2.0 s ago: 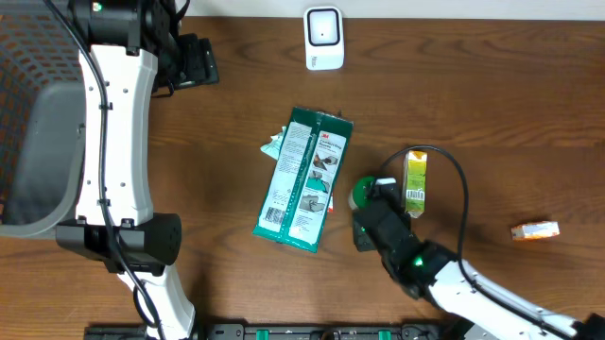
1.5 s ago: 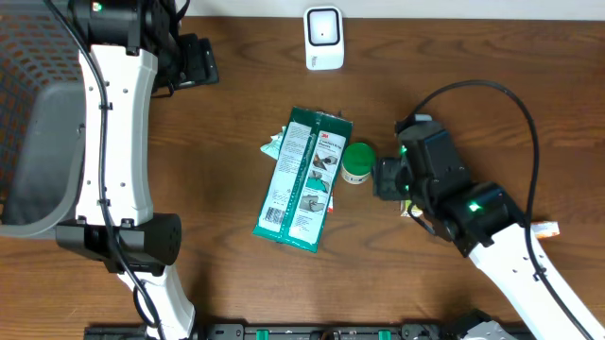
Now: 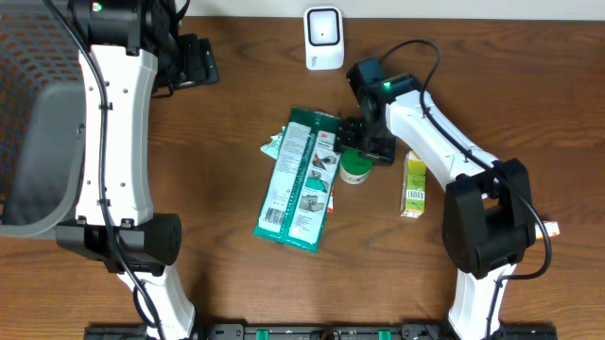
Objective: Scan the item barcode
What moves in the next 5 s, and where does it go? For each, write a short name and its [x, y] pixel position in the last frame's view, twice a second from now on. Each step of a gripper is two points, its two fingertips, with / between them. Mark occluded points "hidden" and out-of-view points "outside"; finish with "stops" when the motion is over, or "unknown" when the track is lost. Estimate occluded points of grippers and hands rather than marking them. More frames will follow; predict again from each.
white jar with green lid: [355, 164] [361, 171] [372, 173] [372, 173] [372, 172] [372, 172] [367, 138] hidden hidden hidden hidden
robot's right gripper: [339, 152]/[370, 162] [351, 163]/[378, 174] [357, 167]/[399, 174] [357, 169]/[392, 176] [356, 171]/[387, 178] [355, 171]/[381, 177] [343, 99]/[372, 97] [319, 6]/[348, 3] [316, 22]/[342, 12] [313, 3]/outside [318, 5]/outside

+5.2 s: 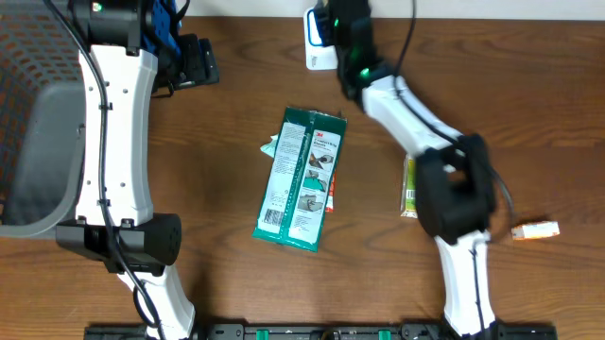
white jar with green lid: hidden hidden [533, 136] [537, 153] [539, 158] [540, 157] hidden hidden [540, 157] stops
green and yellow juice carton: [414, 184] [414, 184] [414, 184] [414, 184] [414, 184] [414, 184] [414, 184] [414, 184] [406, 182] [381, 171] [374, 155]
robot's right gripper: outside [468, 46]/[506, 44] [518, 131]/[548, 141] [525, 148]/[554, 159] [517, 150]/[563, 169] [467, 110]/[506, 125] [417, 145]/[436, 149] [430, 174]/[430, 174] [417, 185]/[417, 185] [385, 169]/[397, 172] [388, 152]/[404, 157]

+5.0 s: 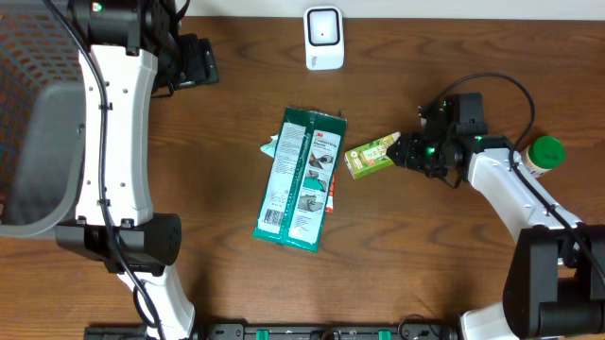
green and yellow juice carton: [374, 155] [375, 156] [378, 155] [384, 161] [408, 181] [413, 182] [413, 182] [413, 182] [412, 181] [409, 176] [399, 166]
robot's left gripper: [159, 85]/[207, 76] [159, 85]/[207, 76] [159, 85]/[207, 76] [161, 74]/[209, 63] [234, 95]/[269, 88] [361, 154]/[362, 154] [392, 173]/[394, 174] [393, 181]/[394, 182] [392, 183]/[393, 183] [383, 176]/[384, 177] [374, 178]/[375, 179]
robot's right gripper: [388, 152]/[404, 157] [336, 146]/[353, 150] [335, 142]/[349, 143] [367, 153]/[384, 156] [395, 174]/[416, 181] [438, 173]/[462, 188] [431, 197]/[452, 212] [425, 199]/[445, 214] [417, 190]/[432, 203] [410, 182]/[420, 191] [402, 185]/[414, 194]

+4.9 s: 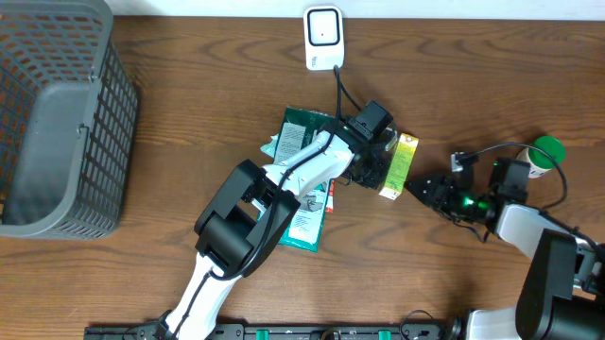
green and yellow juice carton: [399, 166] [399, 166] [399, 160] [400, 153] [401, 145] [376, 45] [346, 10] [325, 19] hidden hidden [366, 37]
robot's left gripper: [374, 178]/[375, 179] [366, 152]/[367, 152] [288, 120]/[295, 121] [258, 118]/[277, 117] [230, 111]/[258, 107] [164, 110]/[199, 92] stops
robot's right gripper: [406, 183]/[418, 192] [408, 155]/[431, 165] [392, 157]/[422, 166] [389, 171]/[405, 176] [396, 150]/[405, 152] [369, 47]/[379, 47] outside [325, 19]/[334, 19] [328, 15]/[337, 15] [328, 21]/[337, 21] [380, 23]/[391, 22]

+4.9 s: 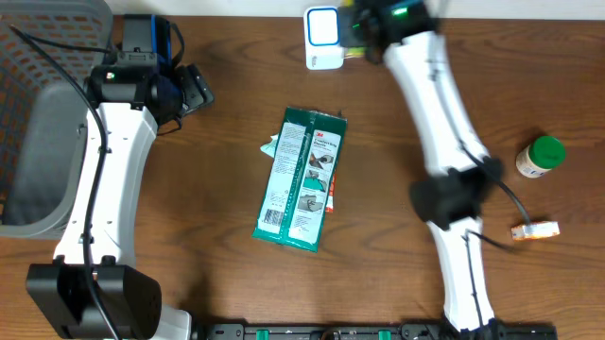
green and yellow juice carton: [355, 28] [409, 73] [462, 118] [486, 137] [490, 139] stops
green 3M gloves package: [301, 178] [301, 178] [301, 178] [301, 178] [301, 178] [301, 178] [301, 178] [298, 179] [286, 185] stops
robot's left gripper: [163, 112]/[201, 92] [163, 112]/[201, 92] [163, 112]/[201, 92] [163, 112]/[201, 92] [163, 112]/[201, 93] [187, 128]/[224, 113] [225, 169]/[252, 164] [246, 190]/[272, 189] [252, 189]/[267, 188] [244, 195]/[261, 194] [256, 204]/[267, 204]
robot's right gripper: [356, 28]/[365, 28] [441, 56]/[451, 56] [470, 126]/[479, 126] [475, 140]/[508, 140] [409, 97]/[442, 100] [354, 128]/[372, 130] [332, 160]/[350, 165] [314, 171]/[332, 172] [298, 181]/[316, 180] stops

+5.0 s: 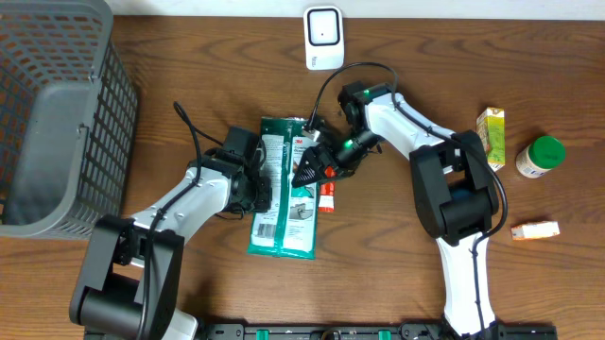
green 3M gloves package: [286, 188] [294, 194] [295, 194] [296, 195] [296, 195] [294, 195] [288, 195] [286, 196] [287, 196] [294, 199] [301, 187]
robot's left gripper: [256, 204]/[267, 204] [266, 205]/[275, 205] [267, 205]/[275, 204] [269, 203]/[274, 202] [270, 202]/[274, 201] [270, 202]/[274, 201] [270, 202]/[274, 201] [270, 189]/[275, 188] [247, 200]/[252, 200] [264, 208]/[269, 207] [261, 199]/[265, 199]
robot's right gripper: [294, 184]/[315, 183] [285, 198]/[309, 197] [288, 201]/[314, 199] [298, 188]/[330, 178] [332, 194]/[357, 189] [314, 215]/[329, 214] [290, 220]/[304, 219] [291, 220]/[305, 219] [291, 219]/[305, 219] [285, 219]/[297, 219] [297, 217]/[297, 217]

